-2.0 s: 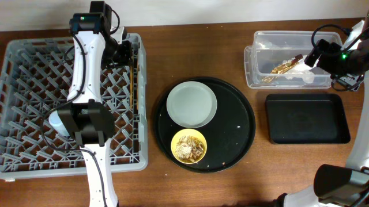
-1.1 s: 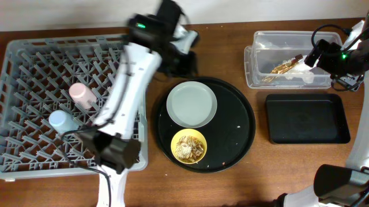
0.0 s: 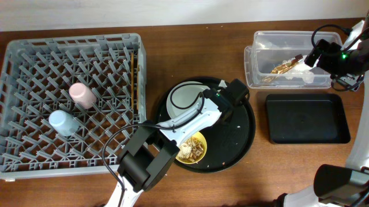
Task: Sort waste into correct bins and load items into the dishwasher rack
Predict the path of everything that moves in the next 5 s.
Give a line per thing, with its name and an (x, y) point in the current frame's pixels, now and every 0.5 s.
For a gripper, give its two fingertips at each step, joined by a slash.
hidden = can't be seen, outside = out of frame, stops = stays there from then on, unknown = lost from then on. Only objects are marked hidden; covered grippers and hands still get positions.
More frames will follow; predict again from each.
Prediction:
pale grey plate: (191, 104) (193, 105) (199, 98) (167, 53) (143, 55) (119, 57) (107, 61) (113, 69) (119, 76) stops
robot's left gripper: (211, 112)/(221, 115) (214, 115)/(214, 115) (224, 103)/(224, 103) (192, 60)/(192, 60) (122, 40)/(122, 40) (107, 43)/(107, 43) (107, 45)/(107, 45) (104, 52)/(105, 44) (94, 56)/(96, 45) (54, 93)/(71, 77) (35, 120)/(63, 96)

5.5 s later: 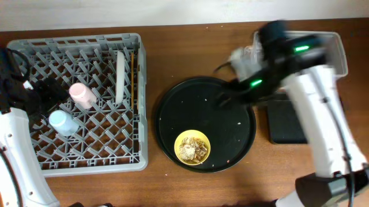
yellow bowl: (192, 147) (192, 147) (192, 147) (193, 148) (198, 146) (234, 132) (288, 109) (310, 110) (310, 112) (307, 106) (314, 103)
beige food scraps: (193, 149) hidden hidden hidden hidden hidden (289, 113) (314, 115) (314, 119) (310, 116) (316, 123)
robot's right gripper: (217, 107)/(243, 103) (155, 161)/(180, 147) (167, 160)/(184, 152) (176, 158)/(179, 157) (180, 154)/(180, 154) (208, 126)/(208, 126) (272, 102)/(272, 102) (303, 100)/(303, 100) (310, 102)/(310, 102) (313, 99)/(313, 99) (321, 96)/(321, 96)

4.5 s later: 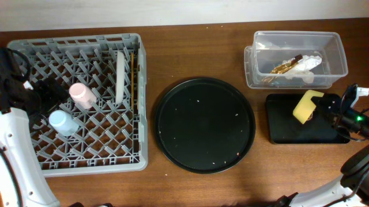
yellow bowl: (307, 106) (314, 103) (316, 101) (315, 99) (312, 104) (295, 101) (255, 104) (212, 124) (186, 134) (186, 131) (186, 131)
beige food scraps: (310, 116) (316, 123) stops
robot's right gripper: (313, 99)/(313, 99) (321, 96)/(321, 96) (323, 94)/(323, 94) (325, 92)/(325, 92) (321, 96)/(321, 96) (316, 94)/(316, 94) (242, 98)/(242, 98) (184, 128)/(185, 128) (165, 135)/(192, 129) (243, 73)/(276, 76) (291, 68)/(324, 79)

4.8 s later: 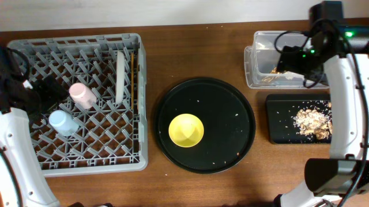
yellow bowl: (186, 131) (186, 131) (186, 131) (186, 130) (186, 130) (186, 130) (192, 114) (138, 70) (60, 28) (73, 22) (76, 30)
robot's left gripper: (34, 119)/(62, 95) (64, 114)/(87, 90) (159, 120)/(188, 123) (192, 133)/(216, 145) (194, 140)/(205, 146) (200, 142)/(201, 142) (208, 132)/(208, 132) (157, 62)/(157, 62) (68, 15)/(68, 15) (76, 11)/(76, 11) (91, 25)/(91, 25)
robot's right gripper: (283, 68)/(315, 77) (291, 68)/(324, 79) stops

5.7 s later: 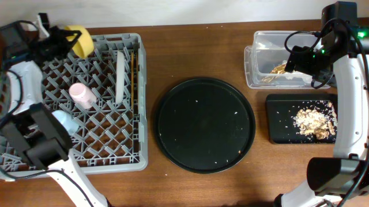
yellow bowl: (80, 41) (74, 51) (69, 60) (64, 69) (63, 71) (62, 74) stops
robot's left gripper: (79, 33)/(79, 33) (71, 37)/(71, 37) (61, 51)/(60, 47) (40, 66)/(39, 59) (33, 67)/(33, 67) (61, 70)/(61, 70) (37, 76)/(37, 76) (59, 59)/(59, 59) (46, 71)/(46, 71) (40, 68)/(40, 68) (47, 72)/(47, 72)

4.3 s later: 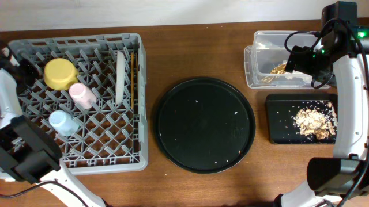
robot's left gripper: (33, 78)/(33, 78) (55, 64)/(55, 64) (37, 81)/(37, 81) (51, 68)/(51, 67) (72, 90)/(72, 90) (82, 126)/(82, 126) (85, 167)/(109, 149) (93, 139)/(119, 142) (117, 125)/(143, 137) (106, 128)/(137, 134) (102, 130)/(133, 134)

